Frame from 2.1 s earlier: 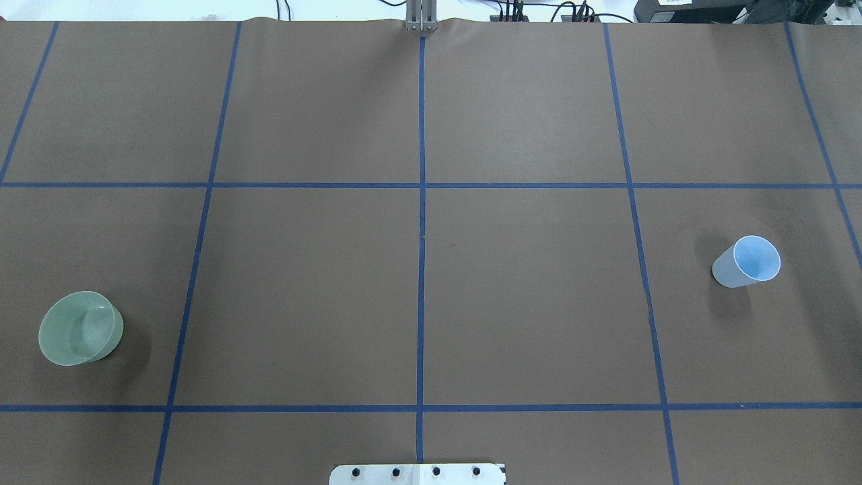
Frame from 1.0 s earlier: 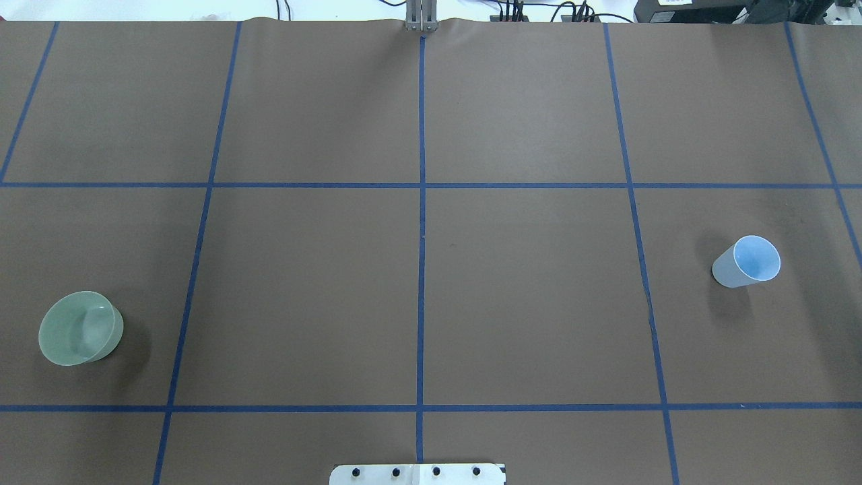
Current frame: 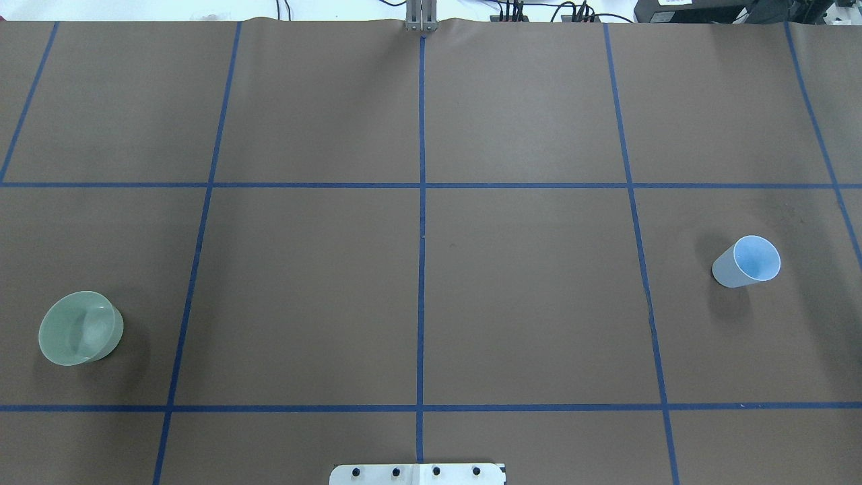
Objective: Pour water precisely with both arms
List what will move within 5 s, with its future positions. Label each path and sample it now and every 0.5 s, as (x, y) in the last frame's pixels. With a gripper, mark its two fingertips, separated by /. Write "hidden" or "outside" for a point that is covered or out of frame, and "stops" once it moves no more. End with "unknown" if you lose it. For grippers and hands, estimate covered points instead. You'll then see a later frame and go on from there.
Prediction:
pale green bowl: (81, 329) (81, 329) (81, 329) (81, 329) (81, 329) (81, 329) (90, 314) (142, 268) (256, 208) (353, 204) (425, 203)
robot's left gripper: outside outside outside/(26, 309) (13, 323)/(60, 325) (32, 325)/(79, 326) (50, 326)/(70, 326) (61, 321)/(63, 321) (100, 280)/(102, 280) (235, 220)/(237, 219) (376, 212)/(378, 212) (396, 221)/(397, 221)

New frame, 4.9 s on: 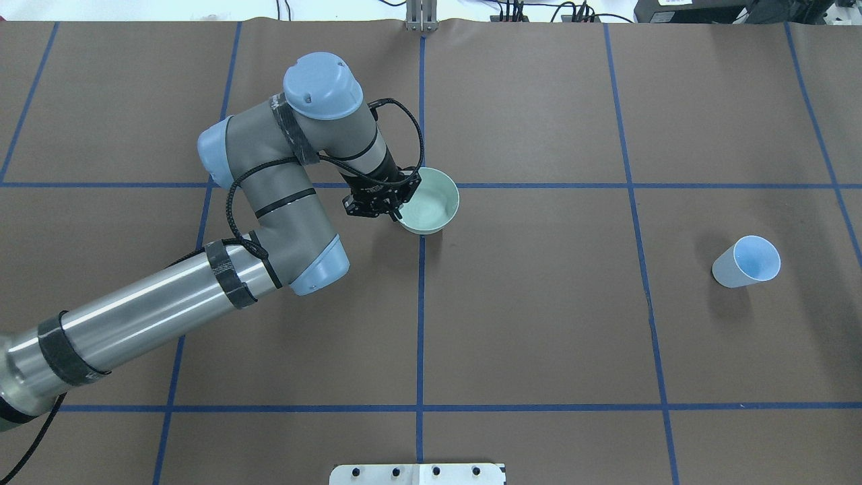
robot's left gripper: (396, 219)/(397, 218) (389, 222)/(408, 214) (377, 208)/(423, 186) (360, 205)/(406, 182) (329, 214)/(375, 191) (308, 219)/(354, 196) (301, 222)/(347, 199) (298, 226)/(344, 203) (291, 231)/(337, 211) stops
robot's right gripper: outside outside outside outside (855, 250)/outside (768, 285)/(828, 305) (737, 296)/(794, 311) (731, 285)/(788, 295) (720, 285)/(776, 292) stops

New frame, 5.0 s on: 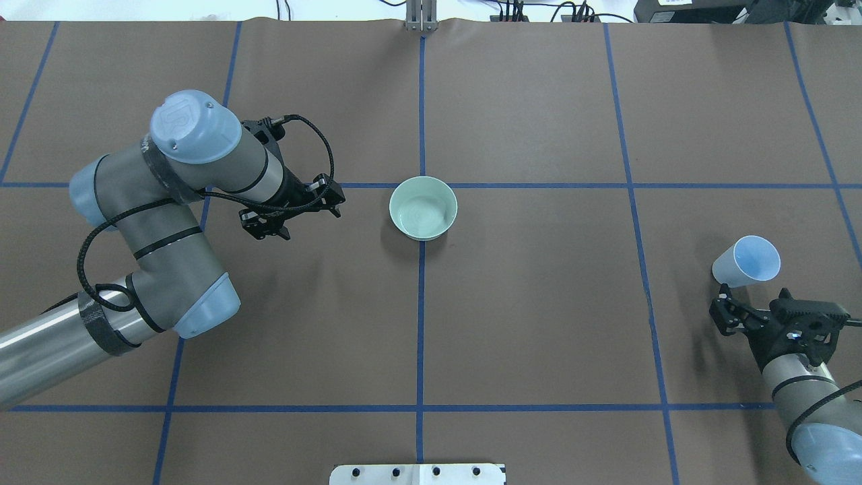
light blue cup: (746, 261) (746, 261) (746, 261) (746, 261) (746, 261) (746, 261) (747, 258) (744, 250) (739, 224) (678, 189) (584, 149)
robot's left gripper: (289, 233)/(335, 213) (288, 234)/(334, 214) (287, 235)/(333, 215) (287, 235)/(333, 215) (287, 235)/(333, 215) (288, 235)/(334, 214) (288, 235)/(334, 215) (289, 234)/(335, 214) (290, 233)/(336, 213) (280, 215)/(328, 196) (207, 190)/(256, 181)
robot's right gripper: (720, 286)/(775, 289) (712, 281)/(766, 285) (715, 272)/(770, 276) (715, 263)/(770, 266) (719, 261)/(774, 265) (718, 258)/(773, 262) (721, 255)/(776, 258) (715, 246)/(761, 250) (714, 227)/(754, 227) (672, 188)/(711, 185) (566, 152)/(604, 139)

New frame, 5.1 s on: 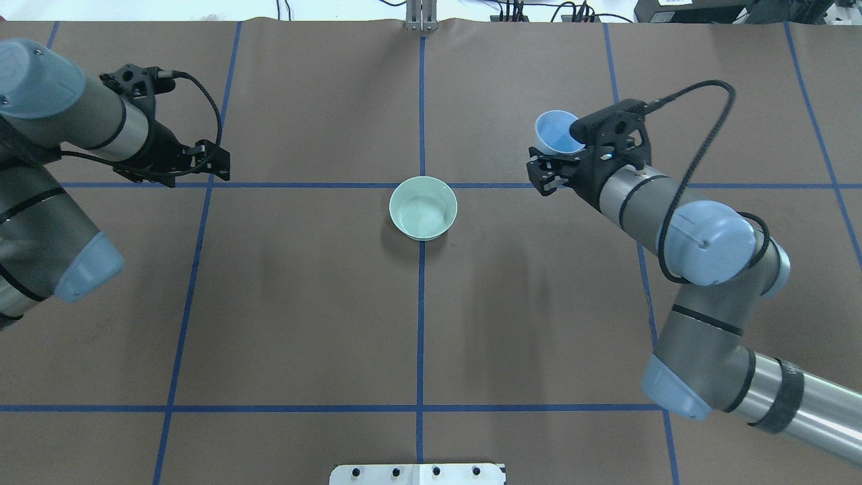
light blue cup: (556, 137) (503, 147) (473, 162) hidden hidden (475, 204) (477, 205) (477, 204) (472, 201) (467, 195) (462, 187)
robot's left gripper: (179, 182)/(229, 176) (118, 165)/(169, 163) (95, 159)/(147, 157) (79, 152)/(131, 150) stops
robot's right gripper: (533, 152)/(570, 136) (483, 162)/(518, 138) (464, 191)/(494, 166) (454, 218)/(480, 190) (458, 217)/(479, 184) (461, 221)/(477, 186) (468, 225)/(481, 189) (469, 218)/(478, 182) (467, 213)/(474, 177) (449, 213)/(462, 179) (448, 195)/(476, 166)

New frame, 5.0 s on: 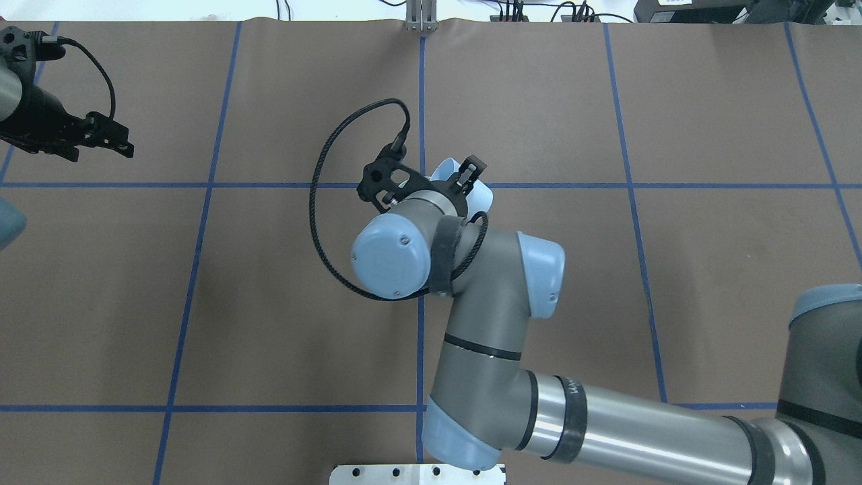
light blue cup: (462, 187) (537, 133) (627, 137) (714, 149) (757, 164) (775, 176) (784, 184) (789, 190) (792, 194) (793, 198) (794, 201)
robot's right gripper: (449, 194)/(476, 165) (514, 143)/(555, 118) (599, 145)/(647, 132) (688, 152)/(738, 149) (728, 164)/(773, 166) (749, 176)/(791, 177) (760, 185)/(801, 185) (764, 188)/(804, 187) (767, 192)/(806, 192) (768, 192)/(808, 192) (767, 194)/(821, 193)

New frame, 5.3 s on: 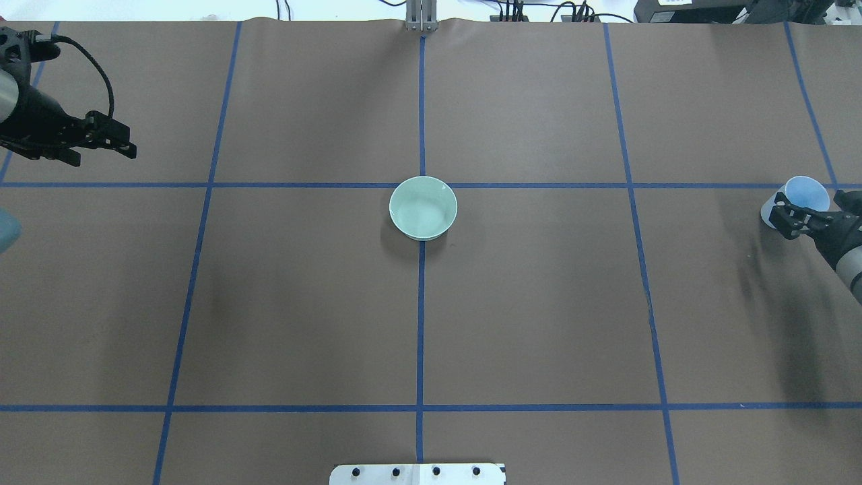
pale green bowl: (423, 209) (423, 209) (423, 209) (423, 209) (423, 209) (423, 209) (422, 206) (414, 188) (379, 187) (255, 230) (131, 274)
robot's left gripper: (80, 160)/(132, 154) (85, 158)/(137, 151) (171, 159)/(220, 145) (293, 175)/(340, 159) (348, 205)/(395, 190) (373, 219)/(417, 206) (381, 221)/(407, 214) (395, 208)/(396, 207) (327, 195)/(329, 194) (173, 230)/(174, 230) (78, 283)/(79, 283)
robot's right gripper: (778, 196)/(833, 194) (787, 188)/(845, 181) (813, 133)/outside outside outside outside outside outside outside (861, 141)/outside (861, 139)/outside

